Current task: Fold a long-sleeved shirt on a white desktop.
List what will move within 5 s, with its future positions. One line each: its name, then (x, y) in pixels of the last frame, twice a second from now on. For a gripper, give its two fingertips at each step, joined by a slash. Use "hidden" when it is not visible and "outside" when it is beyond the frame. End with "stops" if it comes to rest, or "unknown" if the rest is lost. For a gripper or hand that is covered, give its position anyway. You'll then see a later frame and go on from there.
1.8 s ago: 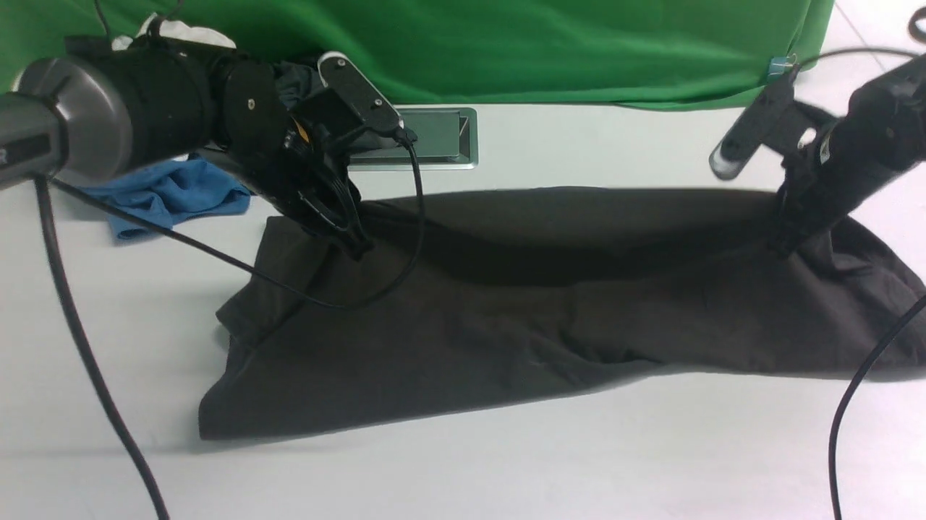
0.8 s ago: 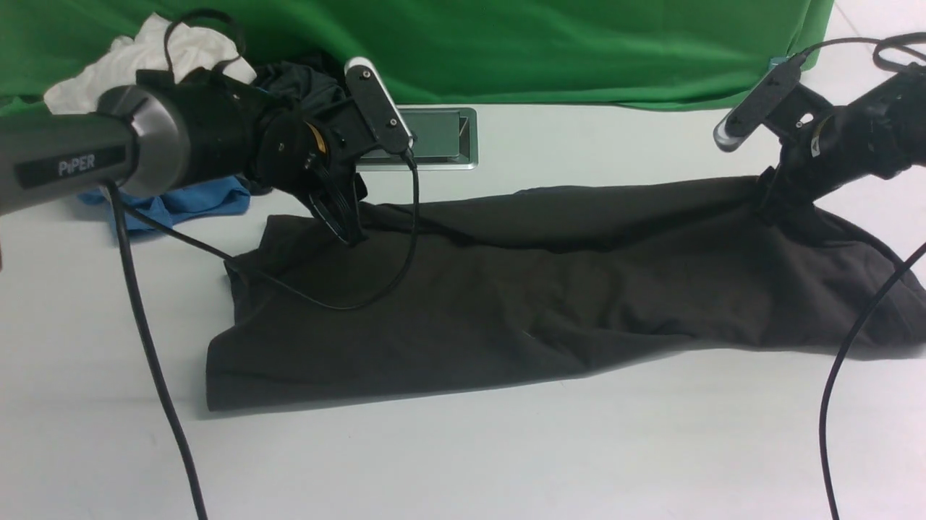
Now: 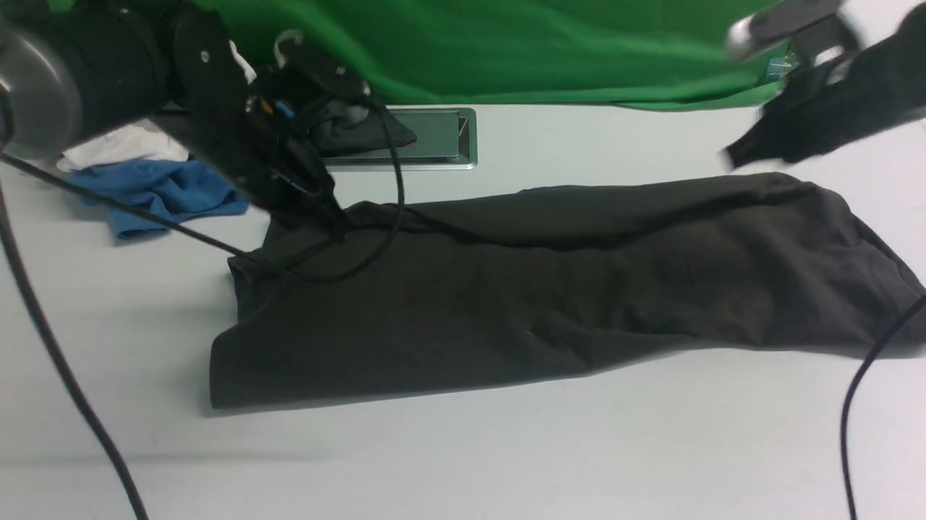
dark long-sleeved shirt: (550, 287) (550, 287) (553, 274) (553, 274) (553, 274) (553, 273) (556, 263) (557, 259) (557, 259) (558, 259) (591, 266)
robot's left gripper: (321, 214)/(323, 215) (321, 263)/(324, 265) (301, 169)/(304, 172) (317, 160)/(321, 163) (401, 301)/(405, 303) (399, 296)/(403, 298) (397, 298)/(401, 300) (405, 266)/(409, 268) (435, 310)/(439, 314) (432, 310)/(436, 314) (425, 304)/(429, 308)
robot's right gripper: (752, 151)/(755, 150) (624, 273)/(626, 273) (621, 274)/(623, 274) (616, 255)/(618, 254) (545, 238)/(547, 237) (563, 203)/(565, 202) (595, 160)/(597, 159) (848, 179)/(861, 178) (841, 249)/(911, 260) (812, 253)/(879, 259) (837, 271)/(849, 272)

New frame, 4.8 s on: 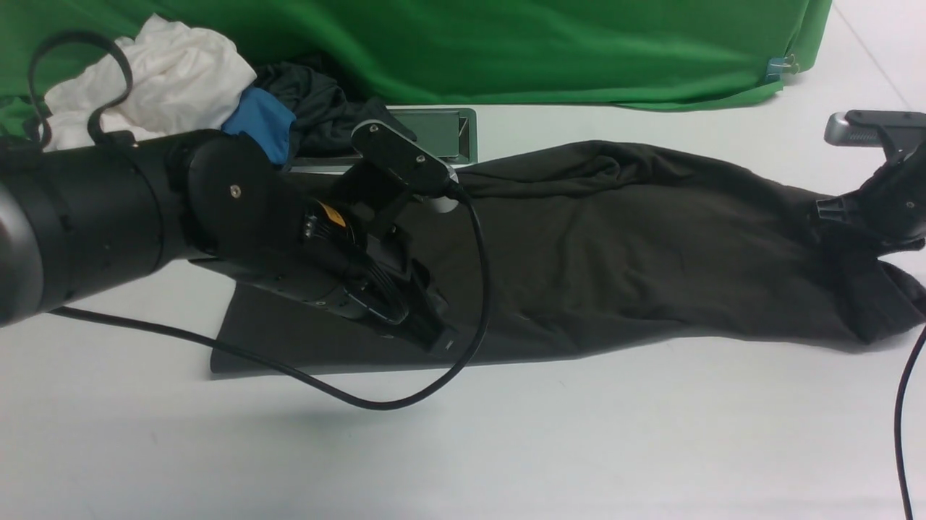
dark long-sleeved shirt: (560, 259) (637, 277) (673, 280) (626, 275) (580, 271) (548, 272) (534, 276) (518, 285) stops
robot's left gripper: (432, 306)/(436, 310) (421, 303)/(424, 307) (415, 304)/(419, 308) (410, 285)/(414, 290) (335, 227)/(340, 232) (311, 225)/(316, 230) (315, 226)/(320, 231) (394, 213)/(399, 217) (416, 308)/(420, 311) (385, 318)/(389, 320) (430, 316)/(434, 319)
robot's right gripper: (827, 262)/(855, 265) outside outside (760, 56)/(771, 61) (581, 95)/(592, 100) (453, 148)/(463, 152) (403, 156)/(434, 172) (605, 149)/(619, 147) (656, 190)/(665, 189) (663, 187)/(672, 185) (606, 204)/(617, 202)

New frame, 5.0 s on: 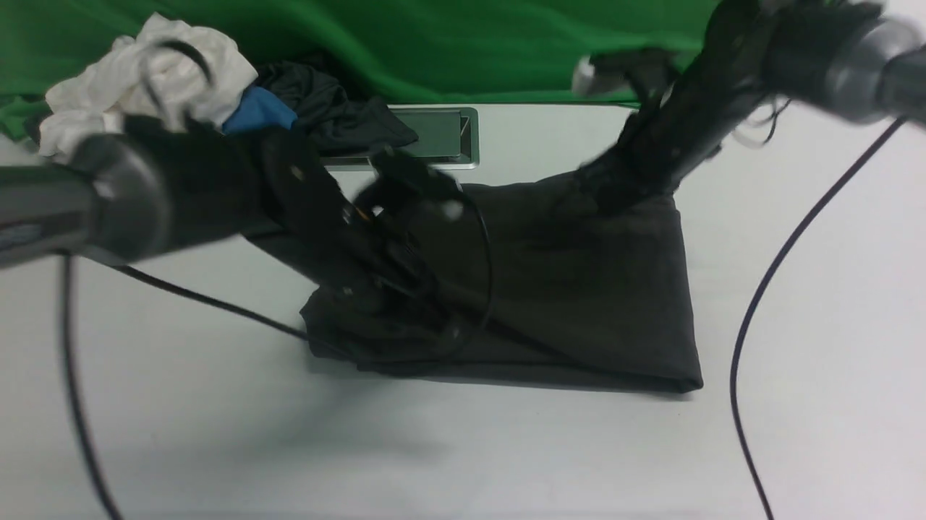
robot's left gripper: (430, 316)/(434, 319) (414, 371)/(418, 374) (389, 303)/(393, 307) (268, 199)/(275, 204) (111, 285)/(121, 291) (118, 297)/(128, 303) (117, 297)/(129, 304) (116, 296)/(130, 304) (116, 296)/(130, 304) (117, 298)/(133, 307) (36, 396)/(53, 399)
robot's right gripper: (606, 204)/(617, 202) (617, 226)/(628, 225) (634, 188)/(646, 186) (728, 123)/(743, 120) (906, 309)/(910, 309) outside outside outside outside stops

